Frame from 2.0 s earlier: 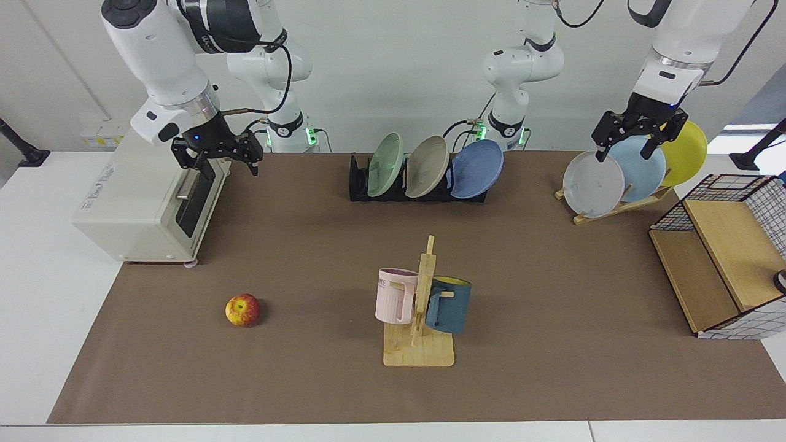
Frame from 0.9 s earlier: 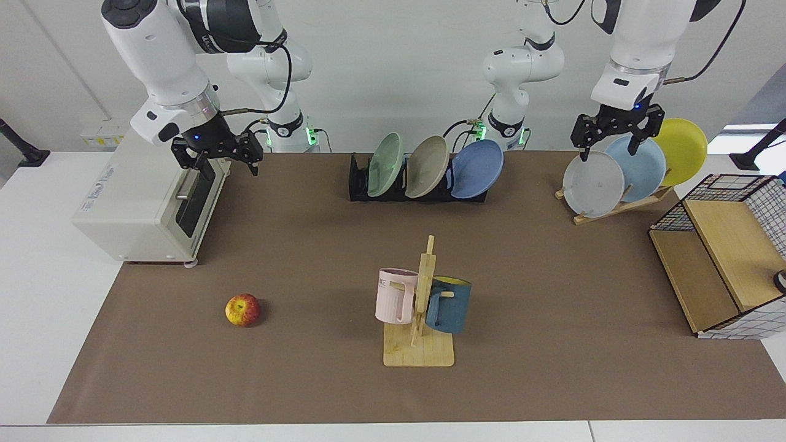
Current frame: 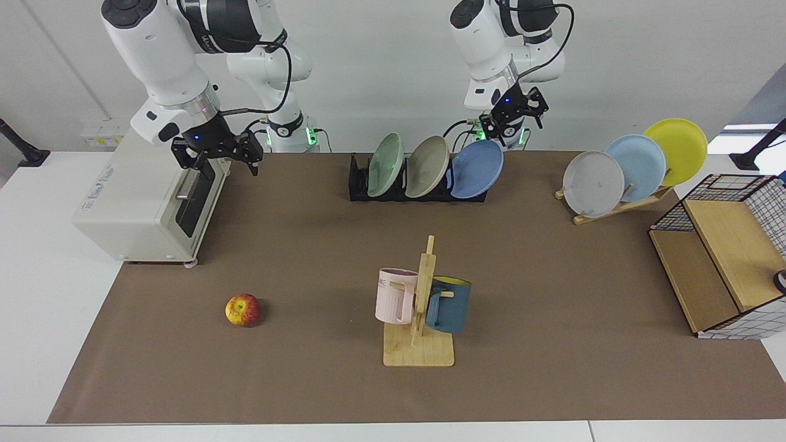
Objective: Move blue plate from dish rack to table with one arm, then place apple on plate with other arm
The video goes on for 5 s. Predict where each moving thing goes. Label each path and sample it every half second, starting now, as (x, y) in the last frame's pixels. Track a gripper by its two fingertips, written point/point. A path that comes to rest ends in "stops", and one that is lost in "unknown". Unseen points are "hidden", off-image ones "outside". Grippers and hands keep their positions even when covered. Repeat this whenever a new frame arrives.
blue plate: (475, 169) (475, 169) (475, 169) (475, 169) (475, 169) (475, 172) (477, 174) (484, 171) (497, 165) (526, 205) (533, 227)
robot's left gripper: (506, 145)/(539, 128) (492, 150)/(522, 133) (487, 161)/(515, 145) (491, 164)/(511, 153) (495, 166)/(508, 159) (502, 164)/(506, 162) (503, 162)/(506, 160) (506, 142)/(508, 141) (527, 140)/(529, 139) (559, 180)/(561, 179) (570, 209)/(572, 209)
robot's right gripper: (212, 179)/(255, 174) (212, 179)/(255, 174) (212, 179)/(255, 174) (212, 179)/(255, 174) (212, 179)/(255, 174) (212, 179)/(255, 174) (212, 179)/(255, 174) (208, 179)/(251, 175) (203, 178)/(246, 174) (193, 182)/(236, 178) (198, 229)/(241, 226)

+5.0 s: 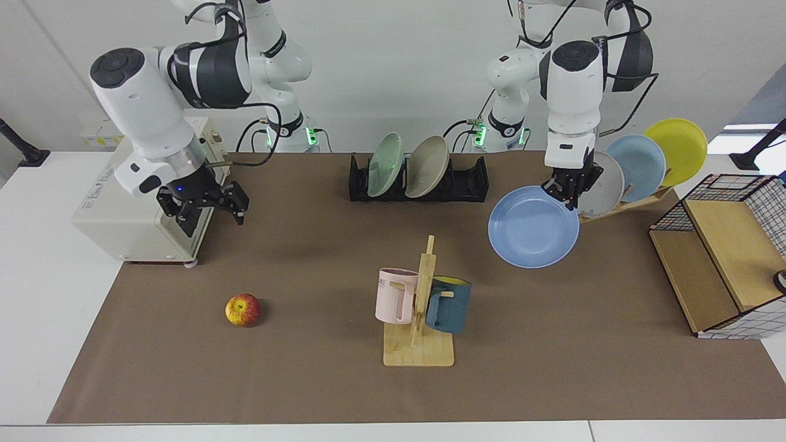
blue plate: (533, 227) (515, 247) (501, 255) (442, 243) (420, 235) stops
red and yellow apple: (243, 309) (243, 309) (243, 309) (244, 311) (244, 310) (243, 302) (233, 277) (233, 267) (237, 256) (281, 240) (354, 225)
robot's left gripper: (570, 209)/(572, 209) (551, 236)/(552, 235) (508, 242)/(510, 242) (464, 233)/(466, 233) (454, 231)/(455, 231) (449, 231)/(462, 231) (454, 229)/(478, 227) (477, 225)/(507, 219) (500, 218)/(532, 210) (552, 217)/(589, 208) (605, 193)/(644, 188)
robot's right gripper: (197, 228)/(241, 225) (210, 290)/(251, 287) (217, 312)/(256, 310) (231, 326)/(269, 323) (232, 323)/(269, 320) (230, 312)/(260, 310) (222, 289)/(254, 287) (221, 280)/(254, 278) (225, 271)/(257, 269) (268, 250)/(299, 250) (342, 234)/(371, 238)

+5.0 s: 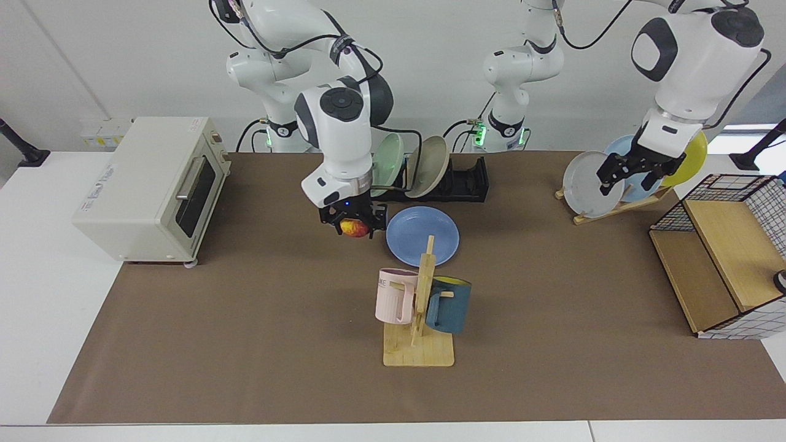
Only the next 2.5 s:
red and yellow apple: (354, 225) (408, 213) (419, 223) stops
robot's left gripper: (605, 194)/(644, 189) (603, 165)/(644, 161) (585, 164)/(627, 163) (593, 164)/(636, 161) stops
robot's right gripper: (342, 234)/(371, 238) (398, 220)/(423, 225) (406, 233)/(430, 239) (403, 235)/(433, 243) (337, 232)/(374, 237) (225, 246)/(266, 247)

